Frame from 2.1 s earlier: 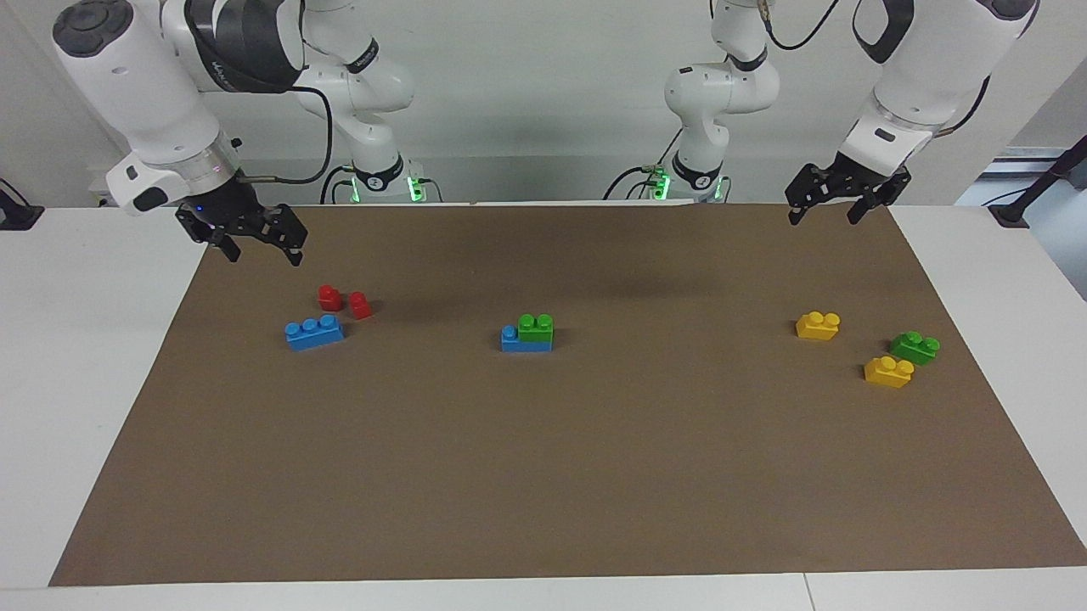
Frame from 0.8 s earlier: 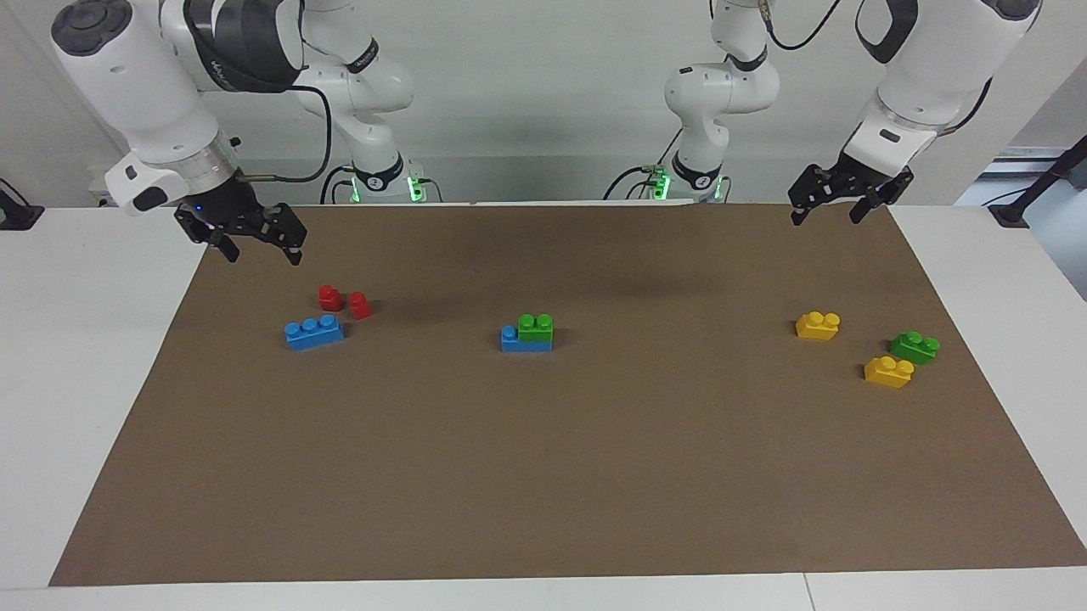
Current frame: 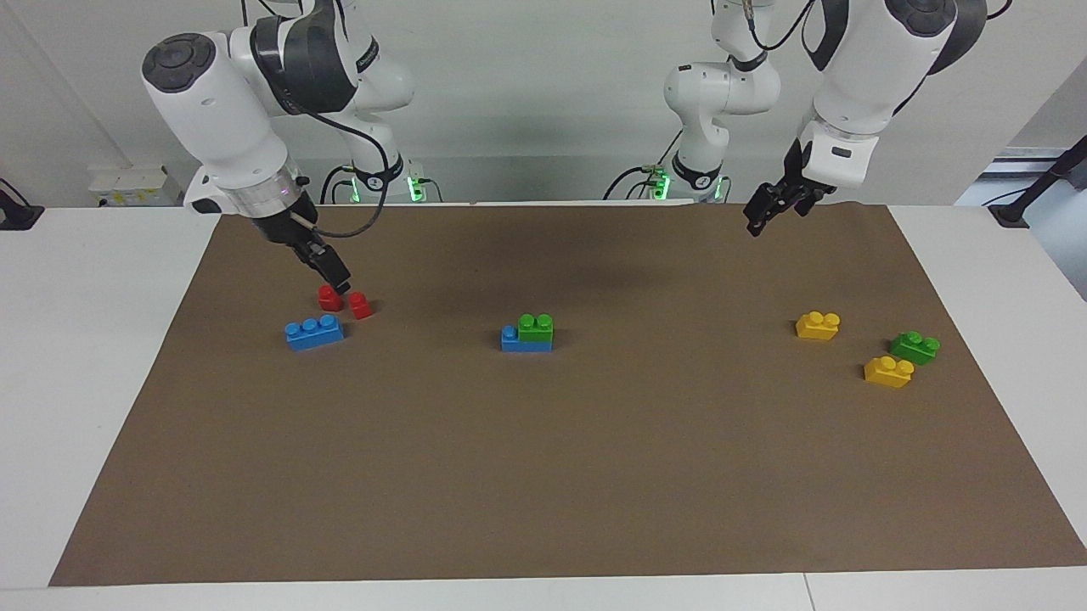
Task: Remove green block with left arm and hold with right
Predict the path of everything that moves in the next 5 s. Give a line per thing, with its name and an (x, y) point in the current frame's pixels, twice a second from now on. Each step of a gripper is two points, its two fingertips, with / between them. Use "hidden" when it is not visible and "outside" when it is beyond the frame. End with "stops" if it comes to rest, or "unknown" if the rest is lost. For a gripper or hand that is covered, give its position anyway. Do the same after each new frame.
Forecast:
robot's left gripper: (758, 231)/(802, 213) (747, 236)/(785, 213) (713, 244)/(735, 214) (676, 260)/(680, 225) (633, 287)/(631, 251) (605, 301)/(599, 264) (570, 311)/(561, 274) (548, 321)/(538, 284) (543, 335)/(533, 298) (545, 341)/(535, 304) (545, 348)/(535, 311)
robot's right gripper: (309, 261)/(342, 289) (374, 278)/(397, 312) (423, 285)/(433, 322) (440, 287)/(446, 326) (458, 287)/(463, 326) (473, 293)/(477, 332) (484, 301)/(484, 341) (497, 308)/(496, 347) (496, 311)/(495, 350) (500, 316)/(500, 354) (504, 317)/(503, 355)

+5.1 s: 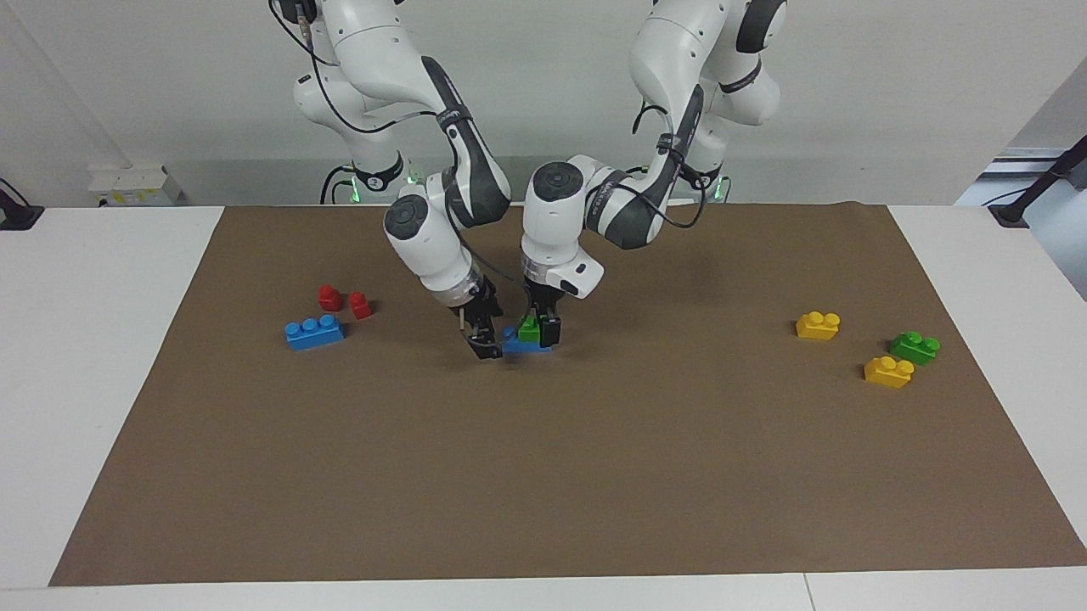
green block: (535, 328) (535, 328) (535, 328) (535, 326) (535, 324) (534, 323) (537, 319) (580, 310) (656, 320) (715, 335) (752, 341)
long blue block: (527, 339) (527, 339) (527, 339) (527, 339) (527, 338) (527, 338) (527, 338) (527, 338) (525, 338) (490, 341) (429, 346)
robot's left gripper: (545, 348)/(535, 311) (545, 348)/(536, 311) (547, 349)/(538, 312) (548, 349)/(538, 313) (548, 348)/(539, 312) (542, 338)/(541, 324) (544, 335)/(543, 322) (597, 319)/(595, 304) (677, 338)/(676, 323) (730, 350)/(730, 335) (763, 358)/(767, 344)
robot's right gripper: (507, 317)/(506, 355) (511, 318)/(510, 355) (510, 322)/(510, 353) (511, 330)/(511, 348) (511, 332)/(511, 346) (510, 333)/(510, 347) (510, 334)/(510, 347) (511, 333)/(511, 347) (510, 333)/(510, 347) (490, 337)/(490, 352) (404, 345)/(406, 360)

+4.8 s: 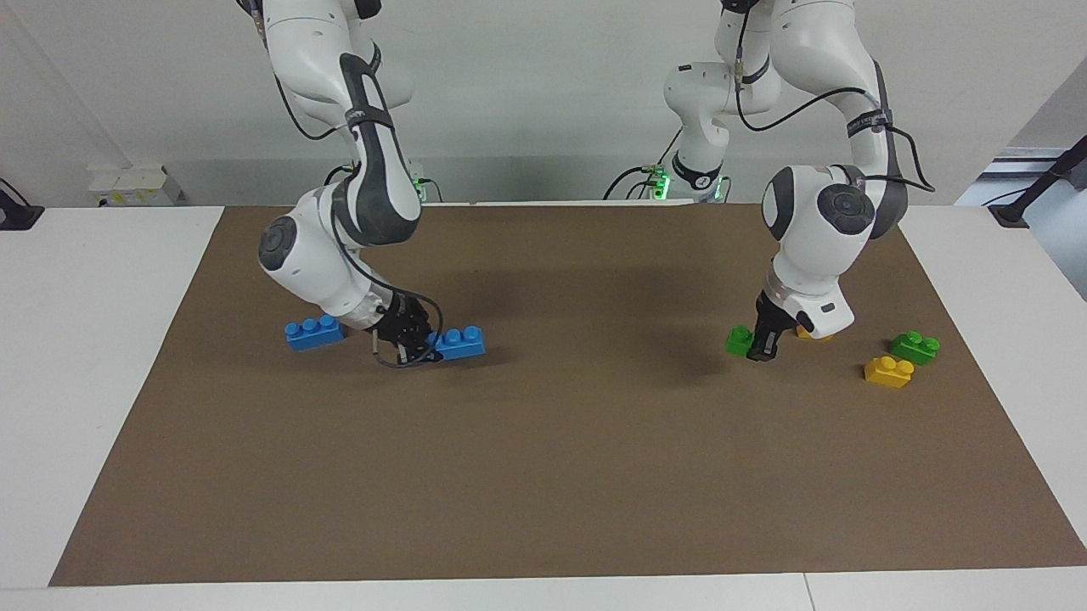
green block: (746, 341) (763, 341) (768, 346) (775, 354) stops
long blue block: (459, 345) (376, 349) (337, 356) (346, 359) (355, 361) stops
robot's left gripper: (755, 359)/(757, 344) (772, 359)/(777, 346) (775, 364)/(780, 352) (784, 371)/(787, 359) (784, 374)/(788, 355) (788, 376)/(798, 342) (800, 356)/(824, 327) (806, 312)/(843, 291) (799, 251)/(847, 240) (795, 221)/(846, 214) (788, 213)/(842, 209)
robot's right gripper: (439, 344)/(440, 359) (357, 350)/(358, 365) (320, 358)/(320, 372) (328, 361)/(328, 376) (341, 362)/(341, 377) (336, 352)/(336, 386) (327, 350)/(328, 387) (293, 322)/(311, 353) (230, 284)/(274, 300) (215, 262)/(271, 266) (231, 257)/(290, 257)

